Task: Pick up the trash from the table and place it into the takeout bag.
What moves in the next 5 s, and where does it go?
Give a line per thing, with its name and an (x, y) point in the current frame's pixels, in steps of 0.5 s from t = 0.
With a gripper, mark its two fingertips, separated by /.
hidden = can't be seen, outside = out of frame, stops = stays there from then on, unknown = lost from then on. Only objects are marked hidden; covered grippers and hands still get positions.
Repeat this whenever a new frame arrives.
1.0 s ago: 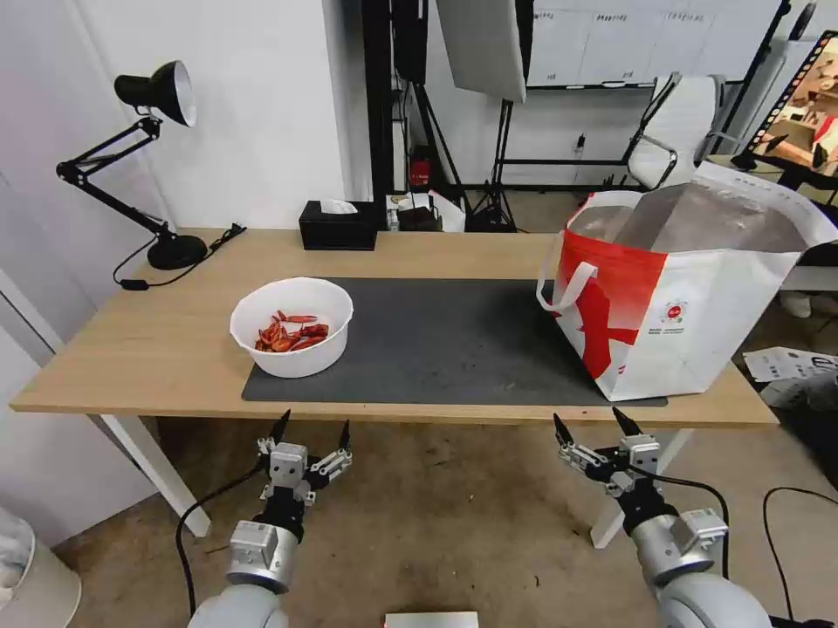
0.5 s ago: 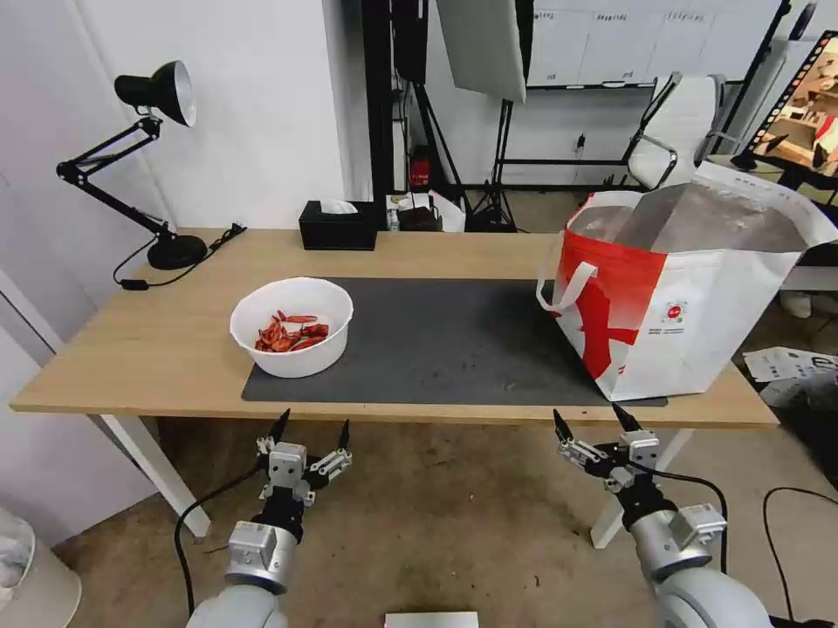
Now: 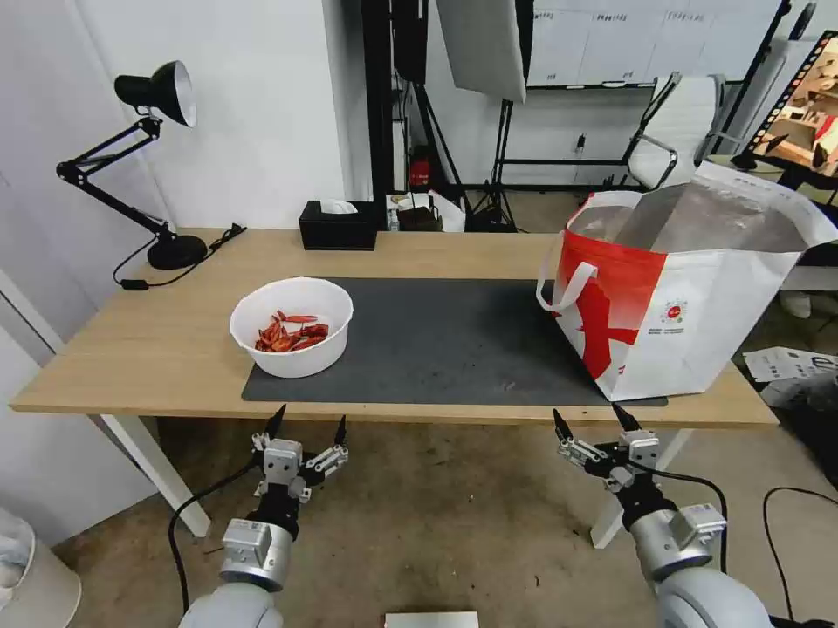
white bowl of crayfish shells: (292, 327) (292, 327) (292, 327) (282, 320) (279, 318) (285, 322) (299, 307) (344, 247) (449, 202) (529, 159) (582, 140)
robot's left gripper: (283, 409)/(345, 418) (219, 345)/(285, 346) (196, 304)/(250, 302) (207, 318)/(256, 315) (227, 325)/(259, 322) (239, 321)/(244, 320) (249, 290)/(249, 290) (281, 225)/(281, 225) (391, 185)/(391, 185) (467, 127)/(467, 127) (522, 99)/(522, 99)

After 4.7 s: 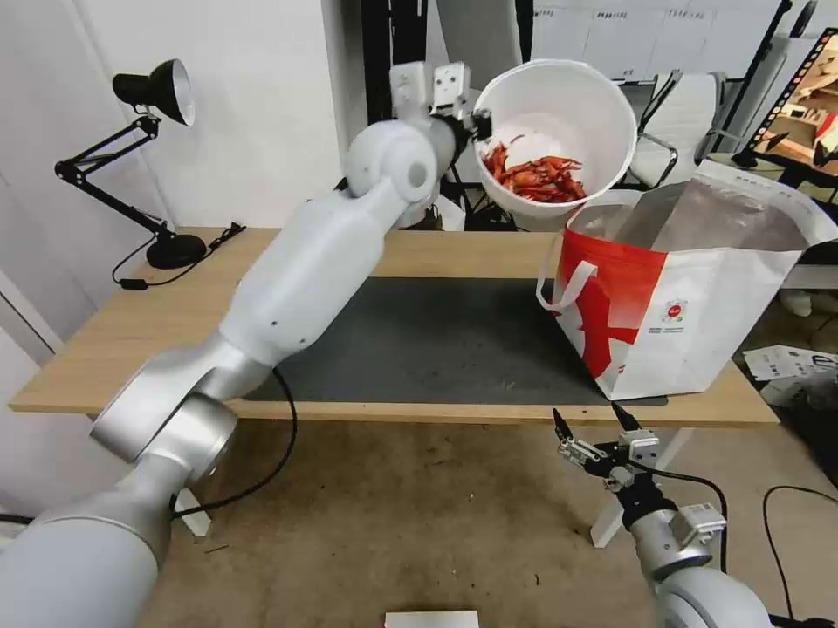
white bowl of crayfish shells: (555, 143) (600, 139) (638, 137) (653, 149) (656, 180) (648, 172) (648, 183) (648, 219) (626, 284) stops
robot's left gripper: (487, 111)/(487, 111) (538, 111)/(538, 111) (558, 104)/(558, 104) (587, 118)/(587, 118) (591, 152)/(591, 152) (589, 125)/(590, 125) (607, 131)/(607, 131) (619, 128)/(637, 137) (592, 133)/(644, 154) (504, 193)/(561, 214) (326, 292)/(384, 304)

